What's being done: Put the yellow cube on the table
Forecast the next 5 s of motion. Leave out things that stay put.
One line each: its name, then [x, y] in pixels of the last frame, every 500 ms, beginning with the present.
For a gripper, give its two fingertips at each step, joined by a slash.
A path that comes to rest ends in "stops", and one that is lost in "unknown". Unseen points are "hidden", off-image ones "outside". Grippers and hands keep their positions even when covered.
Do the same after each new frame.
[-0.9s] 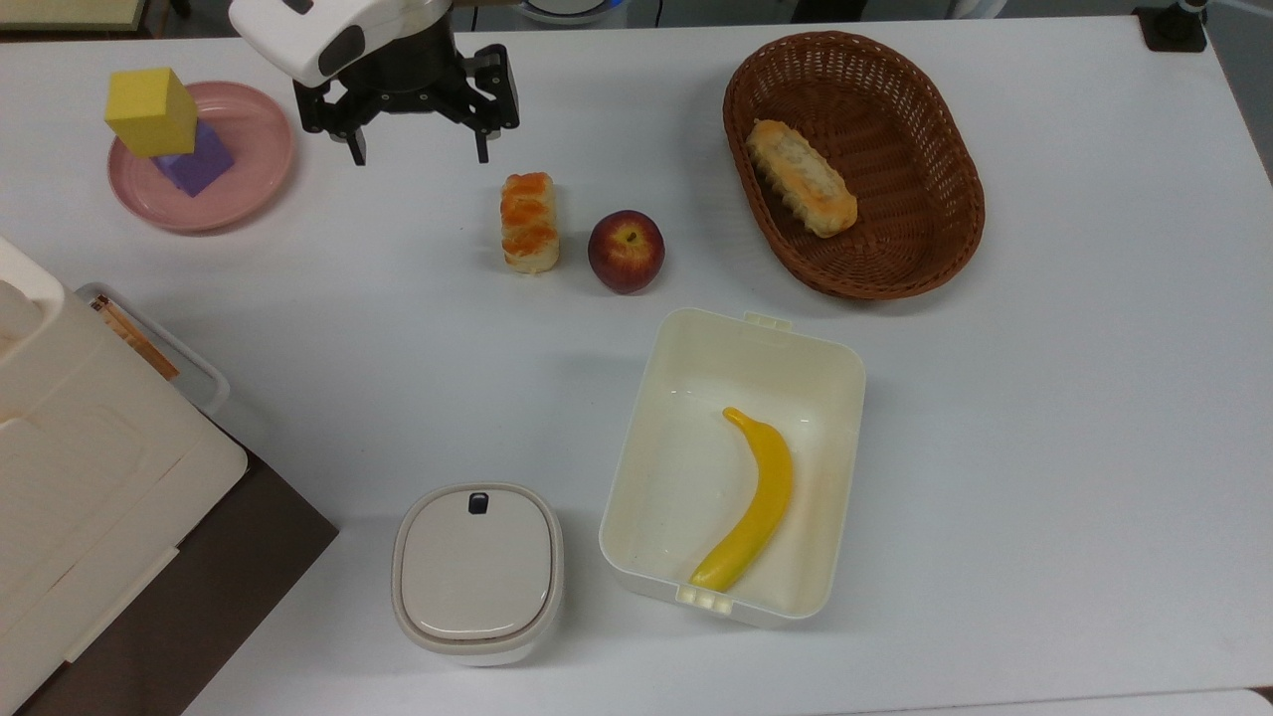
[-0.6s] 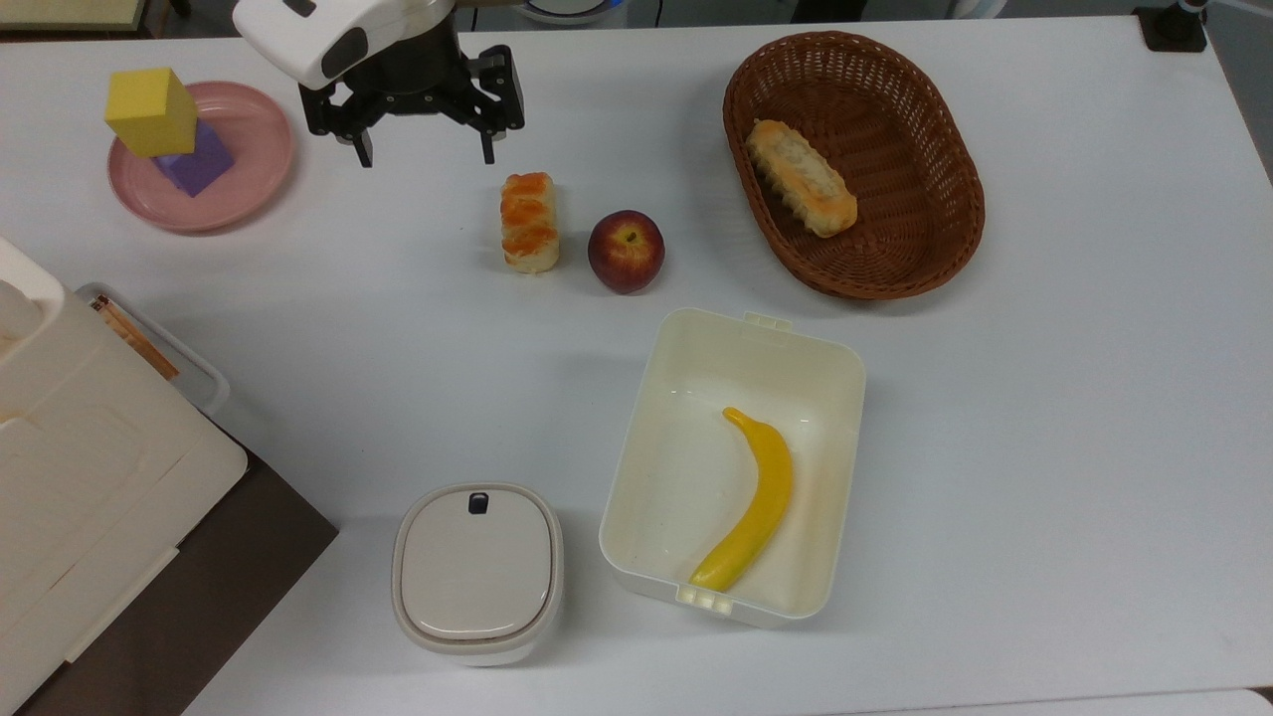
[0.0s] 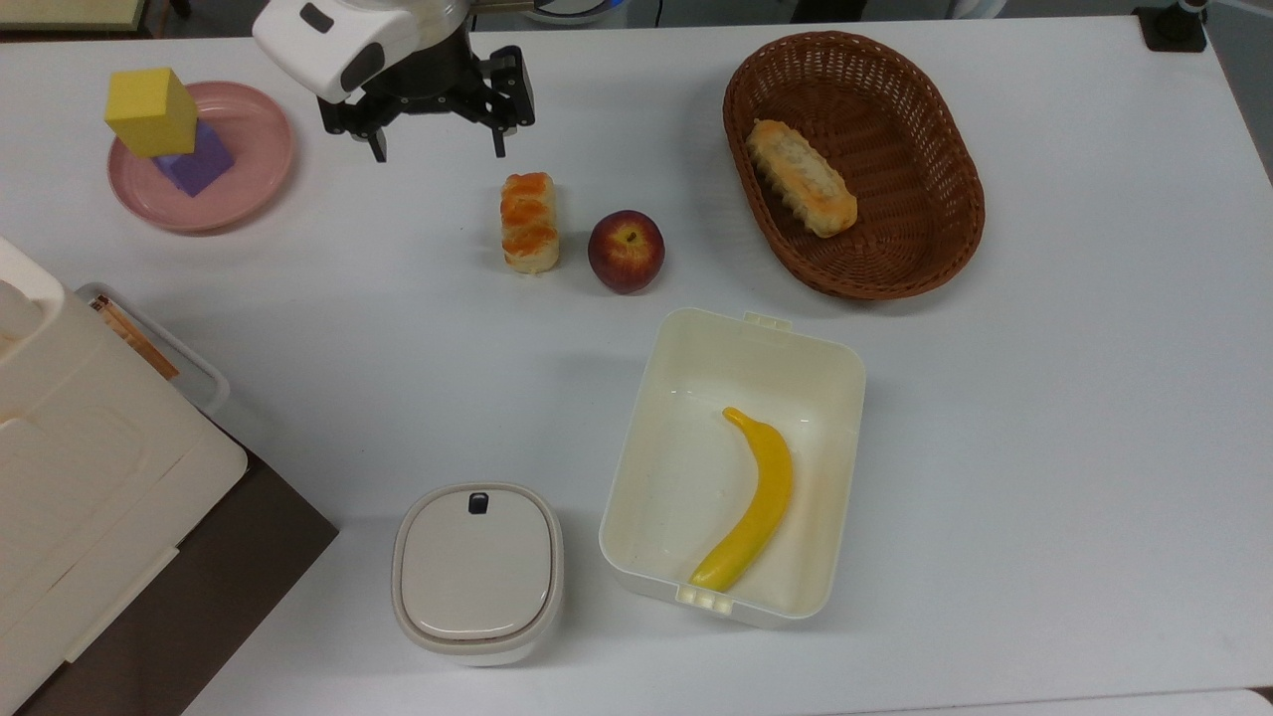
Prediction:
gripper: [385, 152]/[492, 148] [405, 144]/[506, 137] [452, 193]/[541, 181] [463, 221]/[545, 208] [476, 228]/[540, 216] [471, 225]/[527, 215] [349, 156]/[442, 152] [189, 97]/[287, 94] [102, 52]/[193, 43] [88, 76]/[176, 69] [104, 98]/[181, 91]

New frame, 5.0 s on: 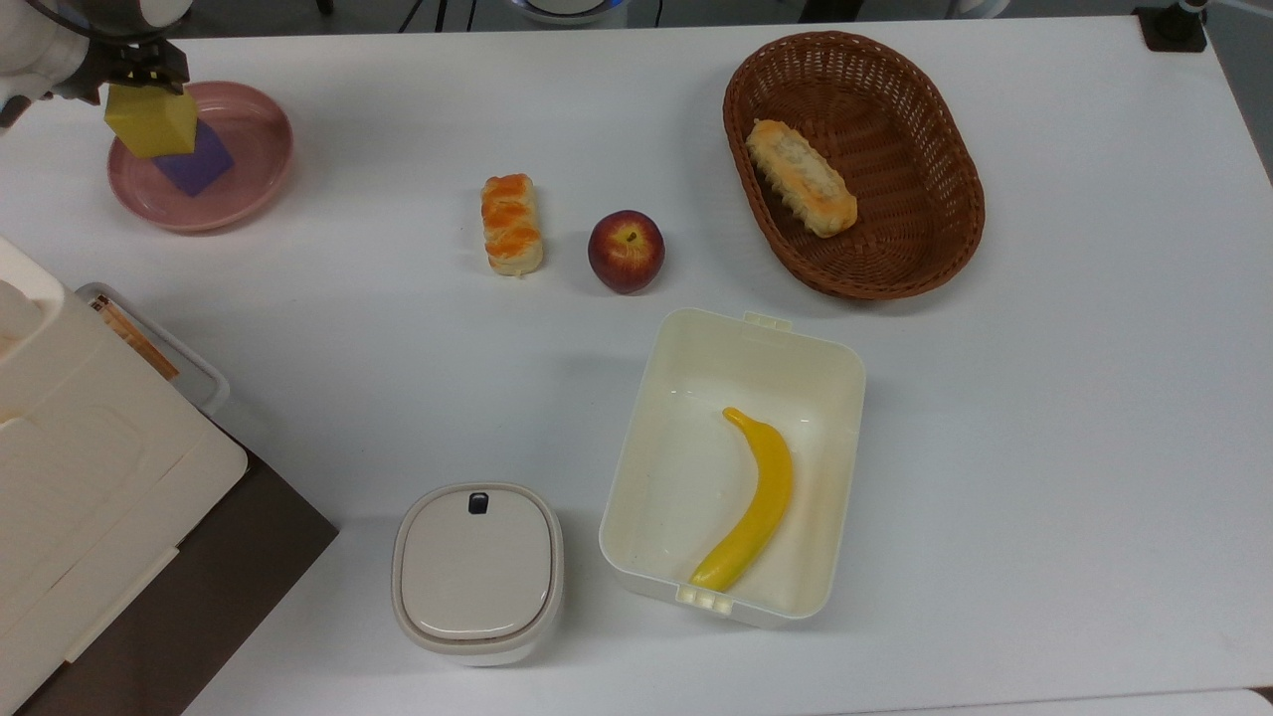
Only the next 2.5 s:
yellow cube: [151, 111] [163, 118] [218, 136] [357, 203] [459, 270] [503, 326]
gripper: [102, 97]/[181, 89] [126, 105]/[175, 99] [185, 120]/[236, 110] [333, 187]/[383, 175] [425, 248]/[474, 240] [415, 263]/[506, 249]

